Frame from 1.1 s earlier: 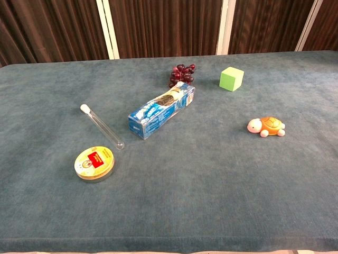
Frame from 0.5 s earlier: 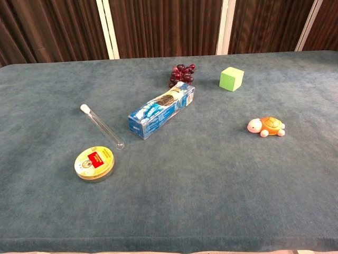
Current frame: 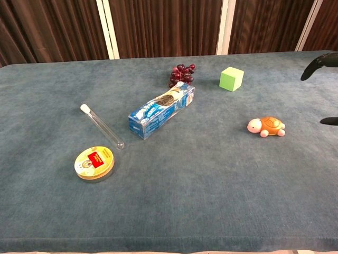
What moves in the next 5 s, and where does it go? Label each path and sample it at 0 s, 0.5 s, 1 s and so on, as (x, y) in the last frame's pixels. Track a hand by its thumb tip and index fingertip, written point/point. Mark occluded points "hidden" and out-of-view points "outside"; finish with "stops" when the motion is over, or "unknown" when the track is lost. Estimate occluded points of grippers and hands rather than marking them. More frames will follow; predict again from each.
orange toy turtle: (267, 126) (267, 126) (267, 126) (267, 124) (270, 121) (270, 121) (266, 120) (267, 119) (268, 116) (268, 117) (264, 123)
robot hand: (321, 122)/(302, 79) (289, 110)/(283, 91) (278, 127)/(271, 108) (272, 128)/(274, 115) (269, 129)/(279, 120) (274, 131)/(278, 113) (278, 132)/(270, 97) (273, 129)/(267, 105) (273, 119)/(270, 110) (274, 122)/(271, 108) (274, 131)/(270, 109)

